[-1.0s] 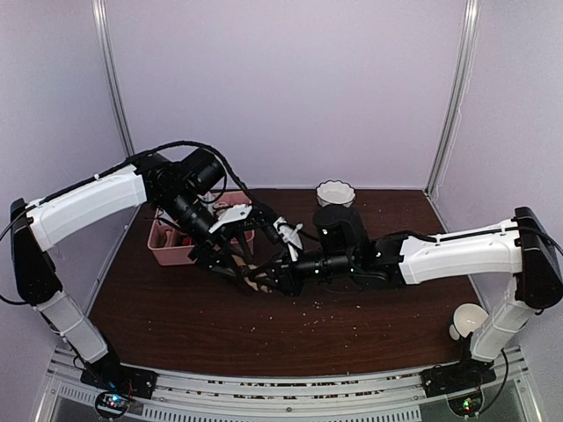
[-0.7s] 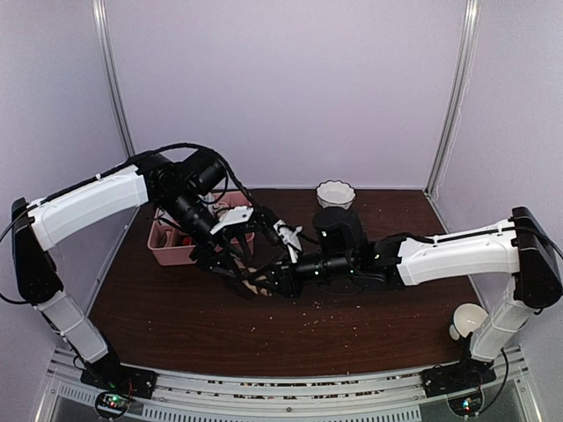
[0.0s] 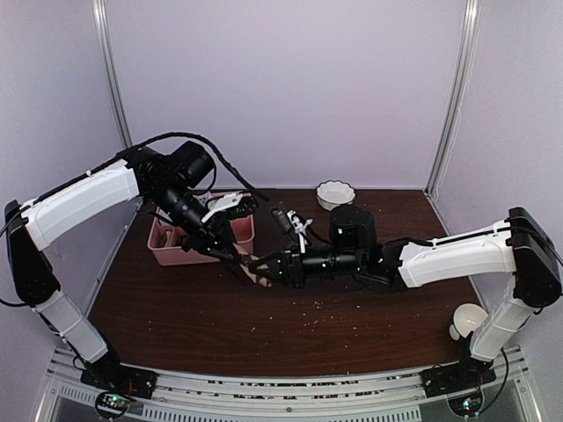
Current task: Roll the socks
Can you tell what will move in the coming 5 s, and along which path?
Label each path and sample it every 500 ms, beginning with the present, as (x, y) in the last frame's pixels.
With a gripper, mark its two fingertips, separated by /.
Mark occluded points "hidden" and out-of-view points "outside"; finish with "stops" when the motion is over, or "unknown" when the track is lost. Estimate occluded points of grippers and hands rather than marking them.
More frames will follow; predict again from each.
brown and tan rolled sock: (250, 268) (240, 234) (241, 217) (241, 226) (238, 235) stops
robot's left gripper: (241, 259)/(240, 260) (228, 225)/(228, 226) (230, 212)/(231, 213) (236, 223)/(237, 224) (237, 224)/(246, 233) (221, 196)/(243, 216) (134, 209)/(163, 224) (143, 219)/(170, 234) (127, 234)/(156, 243) (118, 220)/(148, 223) (118, 220)/(148, 224)
robot's right gripper: (251, 266)/(252, 265) (271, 243)/(284, 238) (312, 249)/(331, 244) (318, 252)/(338, 247) (319, 259)/(342, 253) (322, 252)/(353, 245) (396, 221)/(430, 224) (432, 228)/(465, 235) (434, 226)/(467, 230) (422, 224)/(452, 225) (422, 220)/(451, 220)

